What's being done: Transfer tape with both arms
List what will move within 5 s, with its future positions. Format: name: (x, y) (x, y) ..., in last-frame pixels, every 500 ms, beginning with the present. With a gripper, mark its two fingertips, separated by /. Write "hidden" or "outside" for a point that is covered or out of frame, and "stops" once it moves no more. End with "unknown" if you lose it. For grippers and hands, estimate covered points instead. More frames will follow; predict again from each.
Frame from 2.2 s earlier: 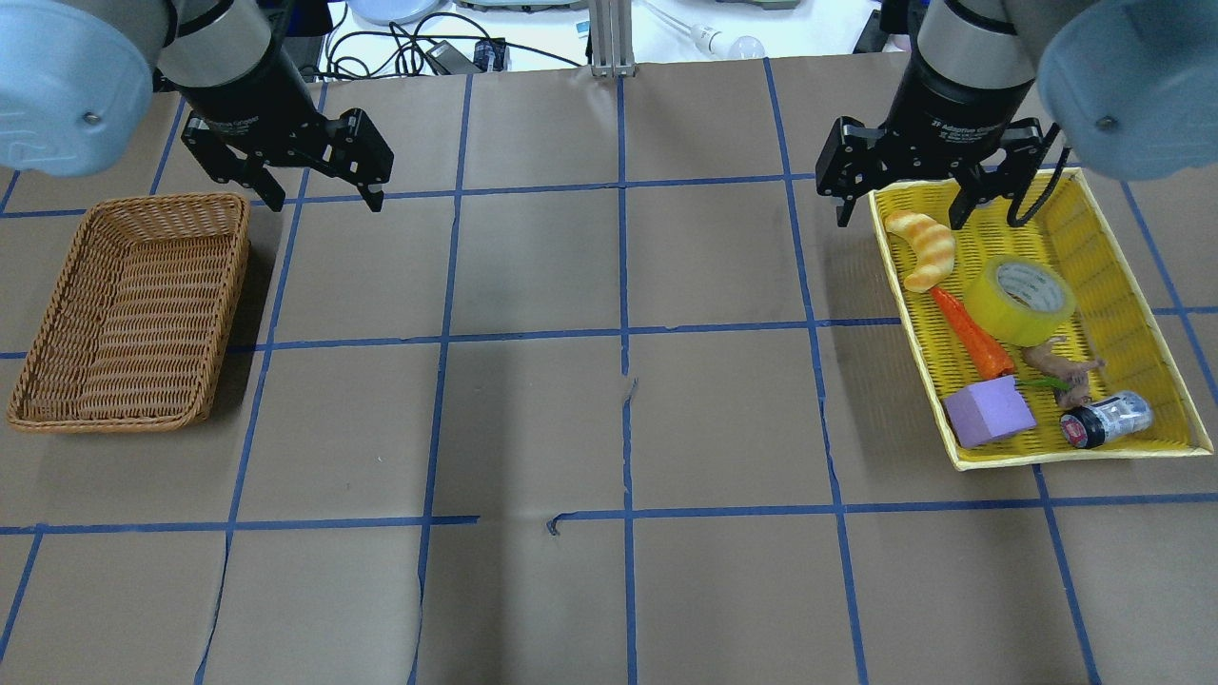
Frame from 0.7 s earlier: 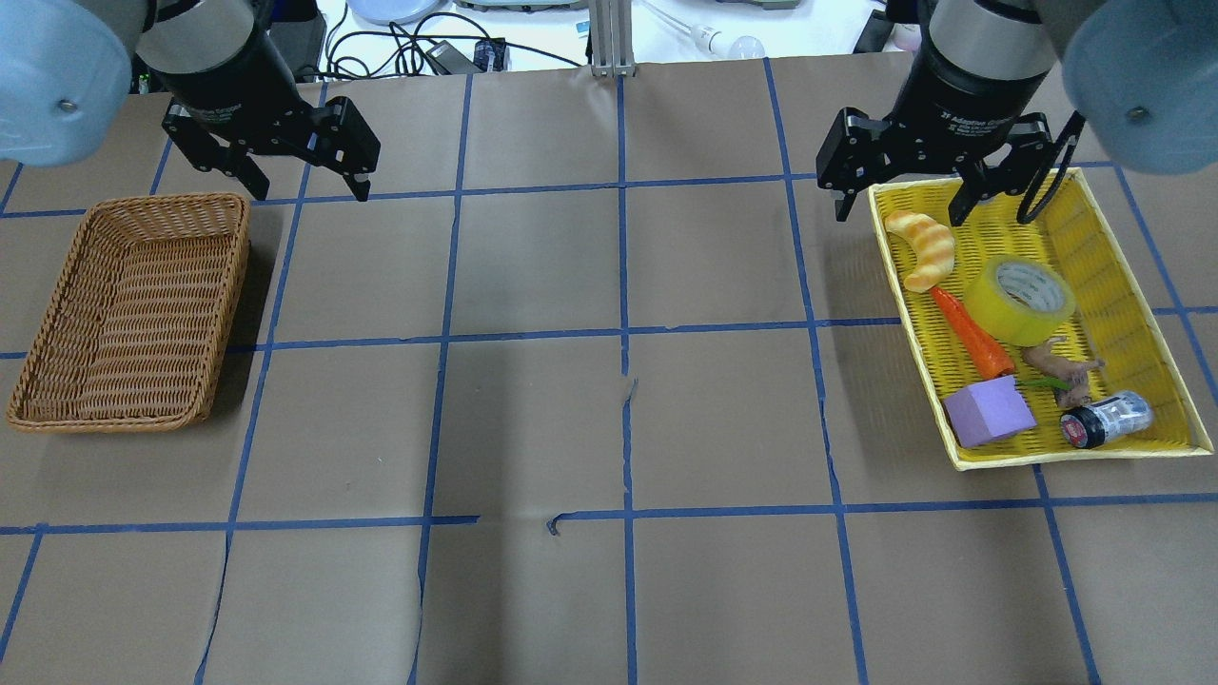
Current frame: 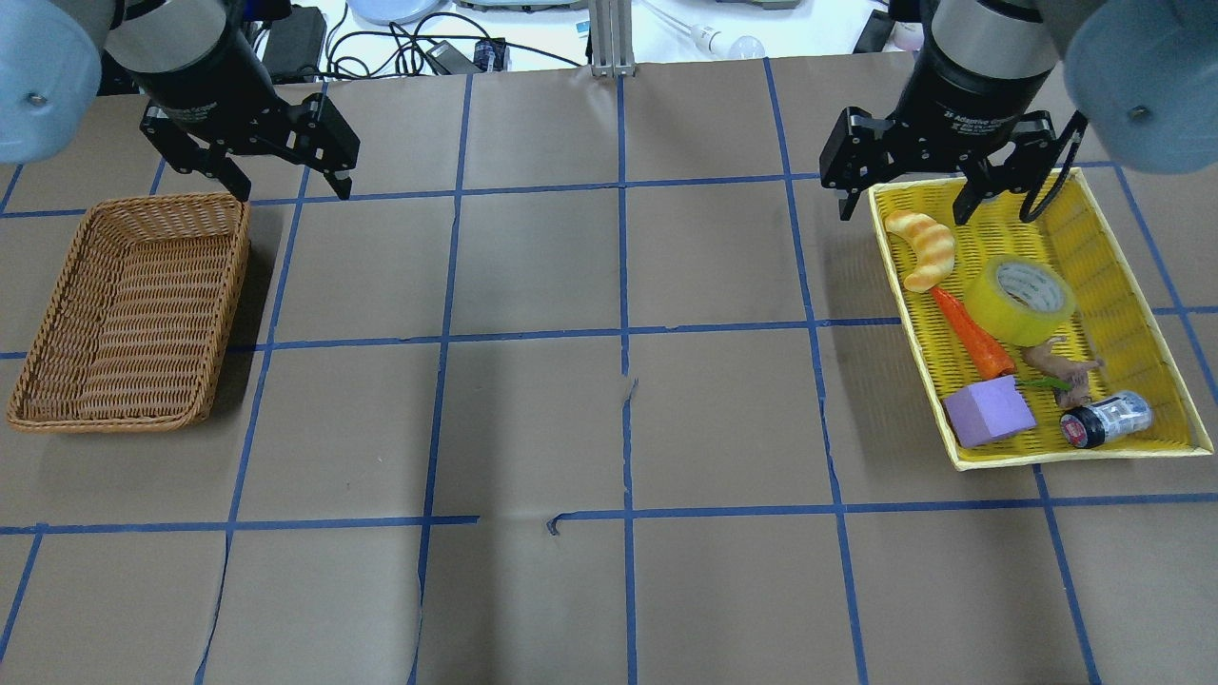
yellow tape roll: (1020, 301) (1020, 301) (1020, 301) (1020, 301) (1021, 297) (1029, 276) (1037, 256) (995, 240) (798, 241) (702, 287) (596, 369)
robot's left gripper: (252, 195)/(345, 192) (257, 198)/(350, 196) (266, 209)/(358, 206) stops
robot's right gripper: (848, 211)/(953, 215) (857, 206)/(962, 213) (964, 198)/(1062, 208) (974, 214)/(1055, 211) (975, 271)/(1047, 269) (964, 288)/(1027, 291) (989, 275)/(1005, 277) (966, 204)/(984, 207) (750, 223)/(766, 229) (596, 315)/(610, 321) (532, 365)/(547, 371)

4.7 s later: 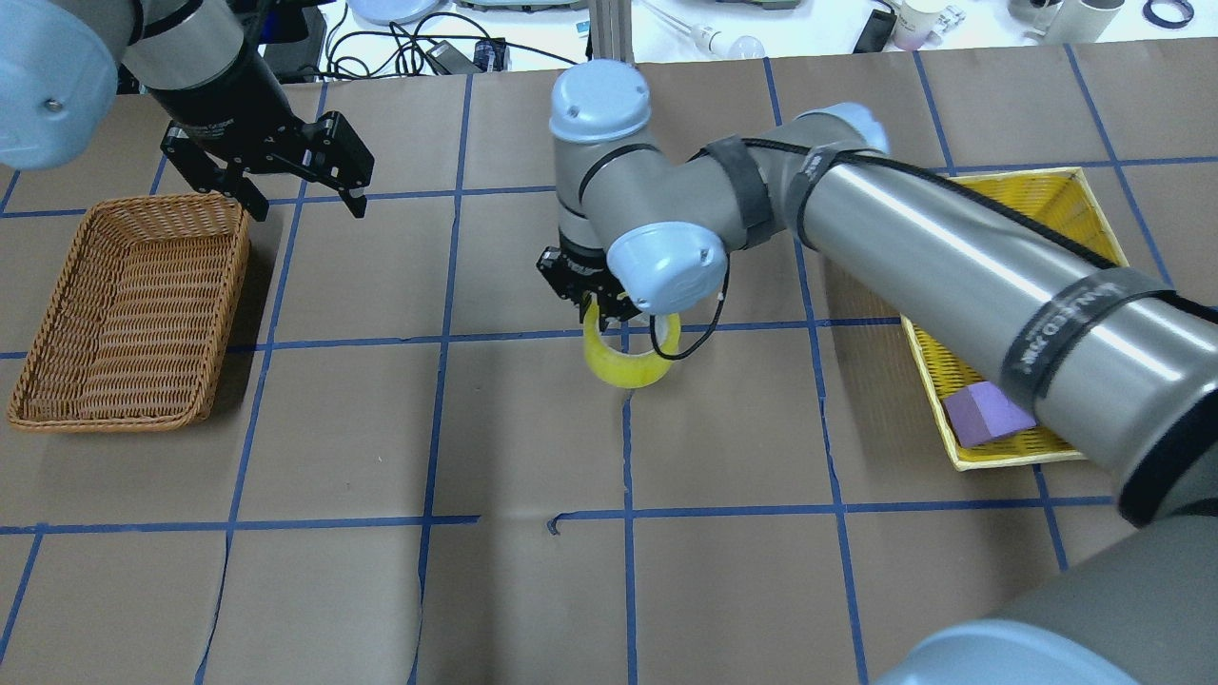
yellow tape roll: (630, 341) (572, 389) (561, 378) (561, 377) (561, 377) (561, 377) (561, 377) (561, 377) (552, 365) (468, 340) (302, 304)
robot's left gripper: (268, 214)/(358, 210) (268, 214)/(358, 210) (273, 217)/(363, 213) (343, 255)/(426, 246) (457, 312)/(533, 308) (481, 350)/(550, 348) (489, 355)/(556, 353) (492, 362)/(557, 360) (509, 369)/(541, 367) (456, 333)/(472, 332) (276, 288)/(292, 289)
robot's right gripper: (560, 344)/(574, 350) (527, 368)/(542, 375) (526, 331)/(586, 356) (684, 243)/(762, 261) (806, 206)/(896, 212) (853, 208)/(951, 210) stops

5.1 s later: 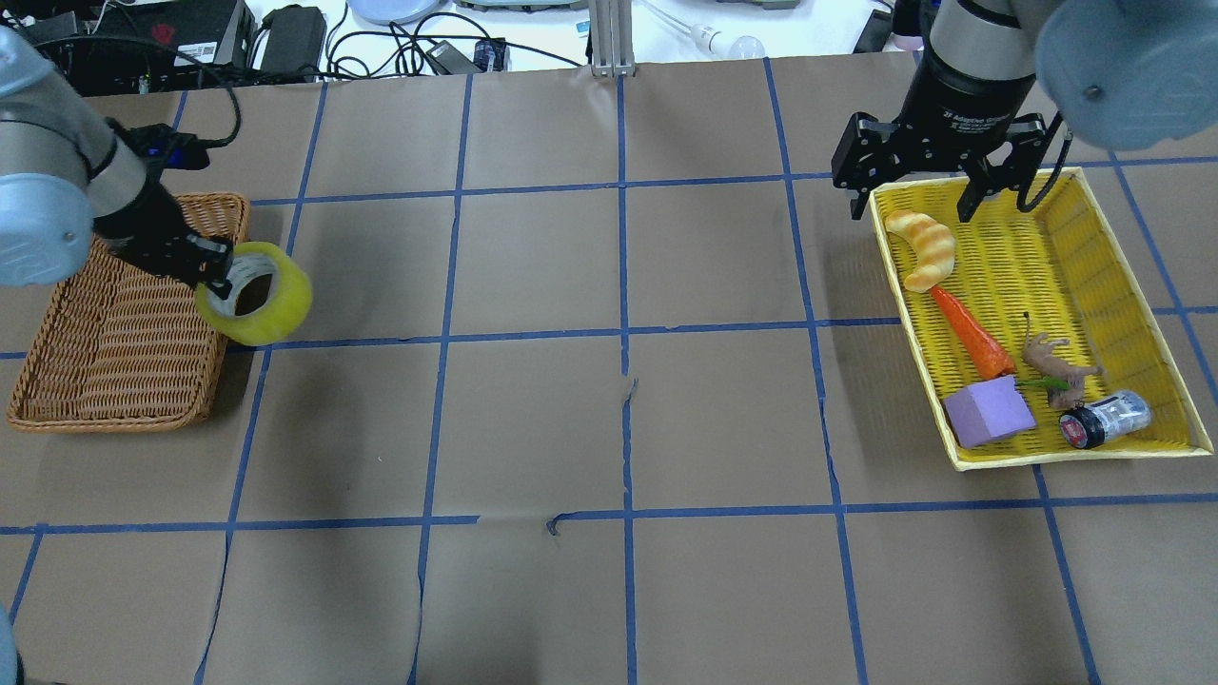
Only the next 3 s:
yellow tape roll: (253, 293) (150, 307) (145, 315) stops
robot's left gripper: (217, 290)/(233, 291) (102, 299)/(118, 302) (82, 307)/(115, 312) (60, 257)/(133, 264) (171, 204)/(251, 202) (306, 232)/(393, 223) (304, 244)/(399, 237)

